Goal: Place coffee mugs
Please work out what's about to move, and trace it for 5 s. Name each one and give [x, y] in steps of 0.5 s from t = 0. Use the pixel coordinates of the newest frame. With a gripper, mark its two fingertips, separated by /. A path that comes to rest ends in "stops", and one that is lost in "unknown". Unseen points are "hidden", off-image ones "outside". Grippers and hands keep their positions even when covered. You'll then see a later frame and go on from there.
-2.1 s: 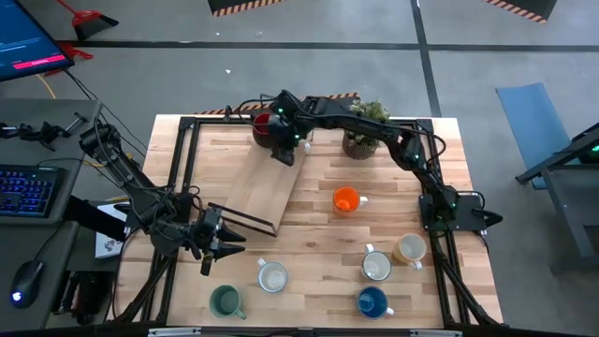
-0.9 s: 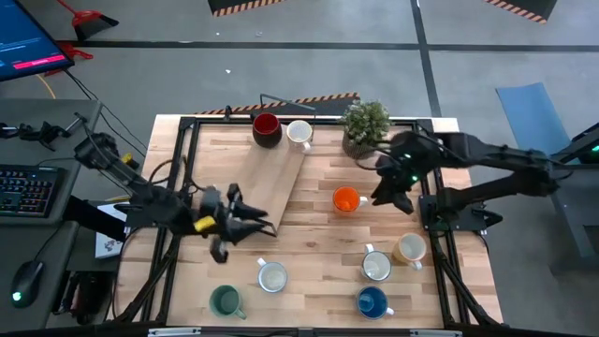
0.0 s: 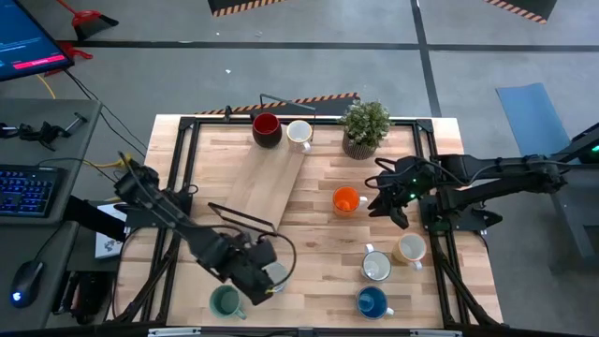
white patterned mug: [272, 276] hidden hidden hidden hidden [276, 271] [297, 257] [290, 206] [267, 159] [257, 156] [255, 154]
robot's left gripper: [265, 264]/[268, 272] [271, 255]/[274, 263] [272, 255]/[273, 264] [271, 257]/[271, 266] [274, 259]/[274, 267] [273, 264]/[273, 265] [296, 261]/[296, 262] [287, 173]/[287, 173] [261, 149]/[261, 149] [257, 152]/[257, 152] [250, 149]/[250, 149]

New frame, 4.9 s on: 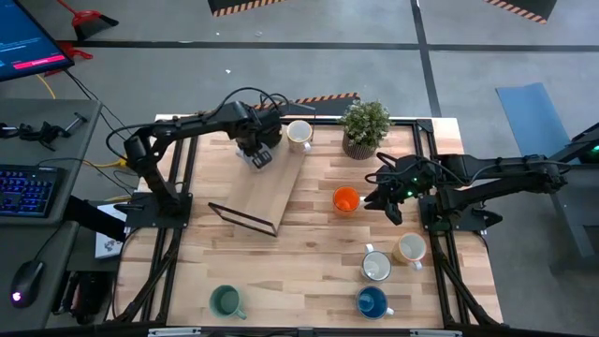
robot's left gripper: [250, 149]/[250, 149] [252, 146]/[254, 149] [251, 148]/[253, 152] [248, 143]/[251, 147] [248, 137]/[251, 141] [251, 174]/[253, 178] [246, 224]/[246, 230] [239, 236]/[240, 243] [232, 246]/[234, 252] [229, 254]/[231, 259] [230, 253]/[232, 259]
robot's right gripper: [365, 207]/[365, 202] [364, 207]/[365, 202] [365, 207]/[365, 202] [365, 207]/[365, 202] [365, 207]/[365, 202] [365, 205]/[365, 200] [356, 202]/[357, 196] [344, 183]/[346, 178] [349, 190]/[352, 185] [349, 194]/[351, 189] [344, 196]/[346, 192]

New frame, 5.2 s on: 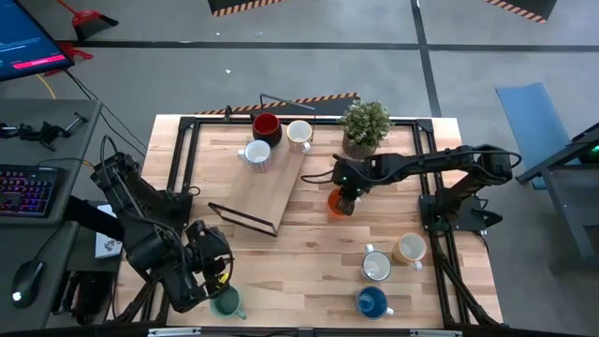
orange mug: [342, 203] [309, 173] [298, 163] [291, 164] [290, 164] [291, 163] [288, 163] [287, 161] stops
robot's right gripper: [339, 194]/[339, 193] [312, 161]/[312, 161] [298, 153]/[298, 153] [289, 153]/[289, 153] [289, 153]/[289, 153] [291, 153]/[291, 153] [289, 154]/[289, 154] [286, 155]/[287, 151] [286, 153]/[287, 148] [286, 151]/[288, 145] [276, 150]/[277, 144]

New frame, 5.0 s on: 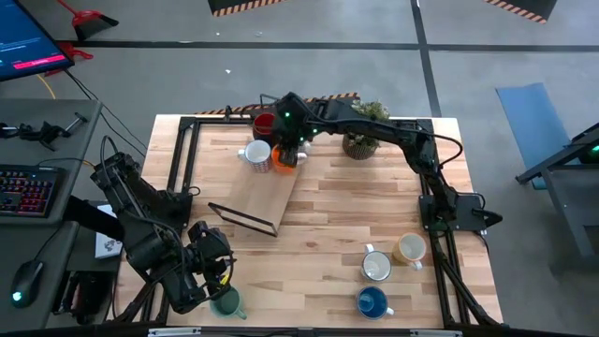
robot's left gripper: [234, 253]/[236, 259] [235, 252]/[237, 258] [235, 252]/[237, 258] [235, 252]/[237, 258] [235, 252]/[237, 258] [235, 252]/[237, 258] [235, 252]/[237, 258] [235, 253]/[237, 259] [237, 255]/[239, 261] [242, 248]/[244, 254] [246, 250]/[248, 255]
robot's right gripper: [276, 150]/[277, 144] [265, 165]/[266, 161] [261, 173]/[261, 169] [262, 171]/[262, 167] [263, 168]/[264, 164] [265, 162]/[266, 158] [273, 184]/[274, 180] [316, 199]/[316, 194] [359, 203]/[359, 198] [378, 214]/[379, 210] [370, 227]/[368, 223]

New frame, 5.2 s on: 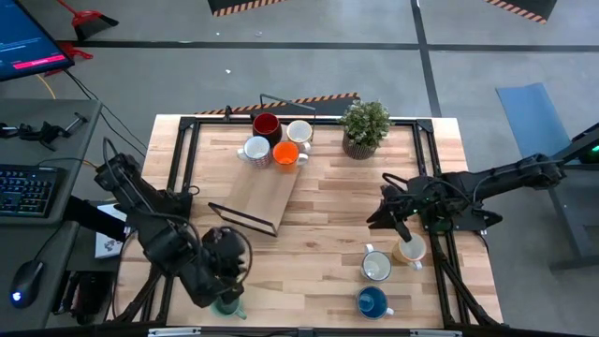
robot's left gripper: [244, 264]/[246, 270] [230, 290]/[232, 297] [225, 283]/[226, 289] [226, 282]/[226, 288] [231, 282]/[230, 288] [234, 284]/[233, 290] [236, 286]/[235, 292] [237, 285]/[236, 290] [237, 286]/[237, 289] [254, 277]/[254, 277] [296, 237]/[296, 237]

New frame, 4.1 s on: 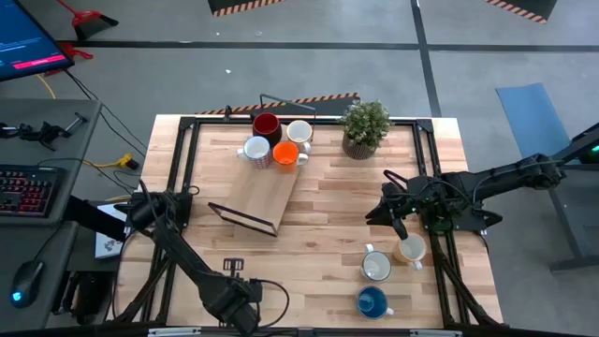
green mug: hidden hidden [302, 230] [288, 216] [265, 192] [264, 193] [273, 190] [269, 191] [267, 193] stops
robot's left gripper: [237, 287]/[237, 288] [262, 272]/[262, 272] [298, 232]/[298, 232] [283, 194]/[283, 194] [260, 180]/[260, 180] [261, 182]/[261, 182] [272, 177]/[272, 177] [269, 177]/[269, 178] [263, 181]/[263, 184] [264, 176]/[264, 179] [248, 191]/[248, 194]
robot's right gripper: [366, 223]/[366, 219] [366, 222]/[366, 218] [366, 221]/[365, 217] [366, 221]/[365, 217] [366, 220]/[365, 217] [365, 220]/[365, 217] [365, 220]/[365, 217] [365, 220]/[365, 217] [365, 220]/[365, 217] [365, 220]/[365, 217] [353, 206]/[353, 201]

